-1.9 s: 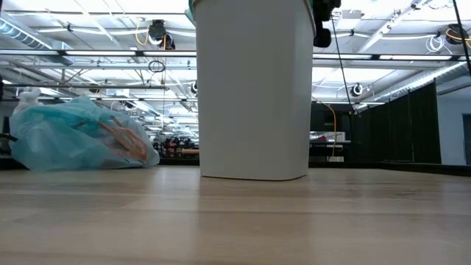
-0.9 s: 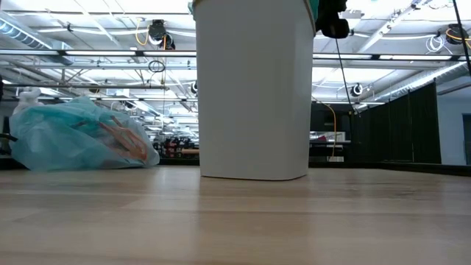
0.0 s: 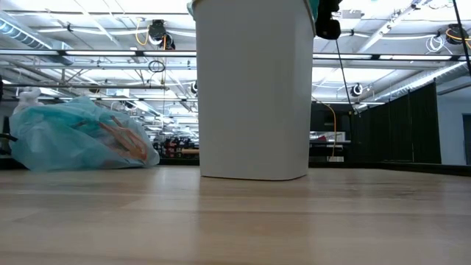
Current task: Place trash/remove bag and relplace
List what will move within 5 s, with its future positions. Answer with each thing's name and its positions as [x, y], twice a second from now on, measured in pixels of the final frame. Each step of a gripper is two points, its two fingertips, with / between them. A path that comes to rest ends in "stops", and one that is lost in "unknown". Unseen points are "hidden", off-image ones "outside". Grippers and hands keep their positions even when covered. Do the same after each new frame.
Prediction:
robot's right gripper: [296, 23]/[300, 36] [304, 32]/[304, 32] [321, 30]/[321, 30] [326, 44]/[326, 44] [313, 55]/[313, 55] [322, 37]/[325, 50] outside outside outside outside outside

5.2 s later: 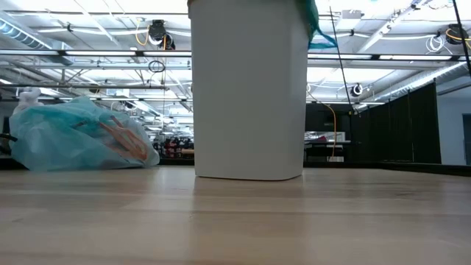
empty green bin liner: [256, 9] [256, 9] [256, 9] [256, 9] [255, 9] [254, 9] [250, 10] [249, 13] [252, 15] [249, 17] [248, 18]
robot's left gripper: outside outside outside outside outside outside outside [181, 21]/[181, 21] [200, 29]/[200, 29] [213, 31]/[213, 31] [203, 16]/[203, 16]
robot's right gripper: outside outside outside outside outside outside outside outside outside [280, 21]/[279, 23] outside

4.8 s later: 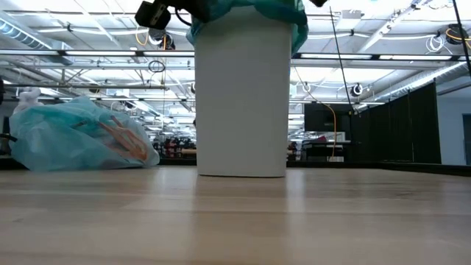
empty green bin liner: [247, 18] [250, 19] [254, 20] [251, 20] [250, 20] [245, 18] [241, 18] [239, 19] stops
robot's left gripper: [206, 22]/[206, 22] [204, 15]/[204, 15] outside outside outside outside outside outside outside outside outside
robot's right gripper: outside outside [276, 28]/[276, 28] [276, 28]/[276, 28] [285, 1]/[285, 1] outside [267, 18]/[267, 18] [266, 17]/[266, 17] [265, 26]/[265, 26] [274, 0]/[274, 0] outside

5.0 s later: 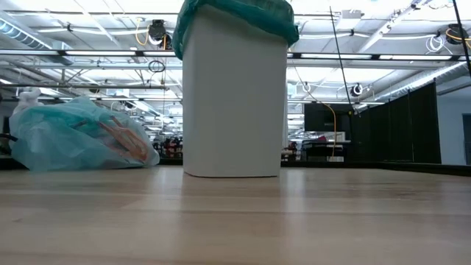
white trash bin: [234, 85] [234, 85] [234, 85] [234, 85] [234, 85] [234, 85] [234, 85] [234, 85] [234, 85] [254, 84] [274, 83]
empty green bin liner: [235, 21] [235, 21] [235, 21] [235, 21] [235, 21] [235, 21] [235, 21] [235, 21] [235, 21] [255, 19] [274, 17]
robot's left gripper: outside outside outside outside outside outside [196, 28]/[209, 15] [179, 39]/[190, 29] [179, 46]/[188, 40] [171, 67]/[180, 60] [202, 71]/[210, 60]
robot's right gripper: outside outside outside outside outside outside outside/[277, 1] [252, 28]/[256, 35] [255, 13]/[259, 20] [239, 2]/[243, 11] [237, 26]/[241, 33]

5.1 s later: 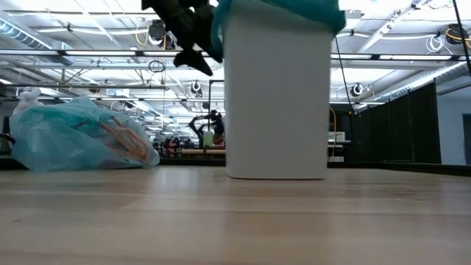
robot's left gripper: [210, 72]/[219, 60] [221, 63]/[230, 51] [192, 39]/[199, 24] [194, 32]/[200, 15] [195, 28]/[200, 10] [196, 22]/[200, 2] [196, 18]/outside [196, 18]/outside [196, 19]/outside [209, 3]/outside outside
robot's right gripper: [241, 34]/[244, 41] [268, 56]/[271, 61] [262, 78]/[264, 83] [261, 89]/[263, 93] [261, 89]/[263, 93] [263, 88]/[265, 92] [263, 89]/[266, 93] [265, 75]/[268, 80] [273, 75]/[276, 80] [274, 60]/[277, 64] [272, 30]/[275, 37]

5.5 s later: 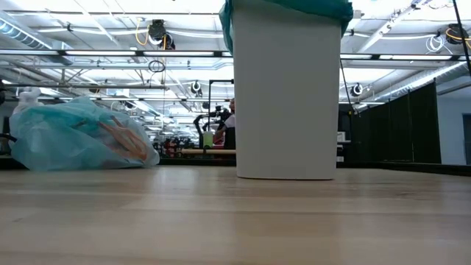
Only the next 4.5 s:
white trash bin: [286, 82] [286, 82] [286, 82] [286, 82] [289, 82] [293, 82] [297, 82] [298, 82] [299, 82] [307, 80]
empty green bin liner: [286, 15] [286, 15] [286, 15] [286, 15] [289, 15] [294, 15] [297, 15] [299, 15] [300, 15] [308, 13]
robot's left gripper: outside outside [208, 2]/outside outside outside [236, 14]/[236, 14] [244, 29]/[244, 29] [247, 29]/[247, 29] stops
robot's right gripper: [268, 21]/[271, 27] [284, 4]/[287, 10] [304, 3]/[306, 9] [323, 6]/[324, 11] [318, 17]/[318, 17] [312, 21]/[312, 21] [314, 22]/[314, 22] [321, 7]/[321, 7] outside outside

